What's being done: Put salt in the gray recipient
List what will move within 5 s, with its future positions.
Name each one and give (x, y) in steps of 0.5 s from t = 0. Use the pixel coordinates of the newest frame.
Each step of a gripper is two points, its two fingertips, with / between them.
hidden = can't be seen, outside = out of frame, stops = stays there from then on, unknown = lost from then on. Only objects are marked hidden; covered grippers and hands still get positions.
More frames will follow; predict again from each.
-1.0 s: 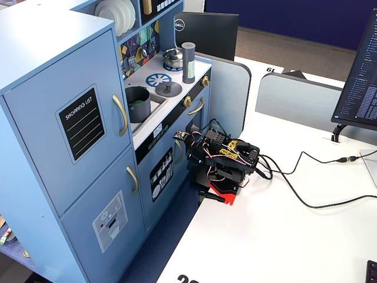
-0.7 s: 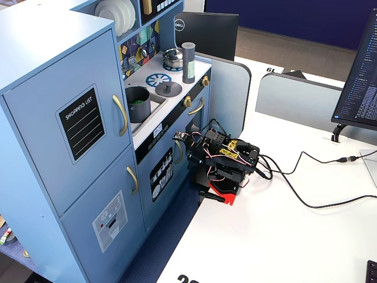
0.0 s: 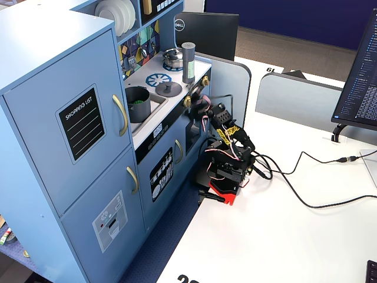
gray salt shaker with green label: (188, 63) (188, 63) (188, 63) (184, 59) (180, 55) (162, 61) (136, 73) (128, 74) (128, 75) (126, 74) (125, 73)
black robot gripper: (185, 114)/(191, 117) (178, 75)/(196, 75) (177, 71)/(195, 68) (175, 62)/(189, 63) (172, 53)/(183, 58) (157, 60)/(163, 58) (133, 78)/(135, 63) (126, 80)/(130, 67) (125, 81)/(130, 68) (124, 80)/(128, 67) (123, 78)/(124, 62)

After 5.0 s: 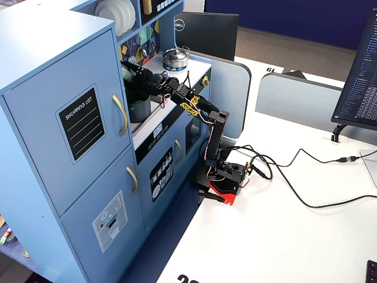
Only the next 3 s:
gray salt shaker with green label: (125, 73) (160, 47) (183, 50) (184, 57) (186, 62) stops
black robot gripper: (123, 78)/(124, 62) (153, 44)/(166, 47) (176, 49)/(188, 47) (176, 56)/(190, 54) (177, 61)/(191, 60) (178, 67)/(194, 63) (181, 134)/(187, 137)

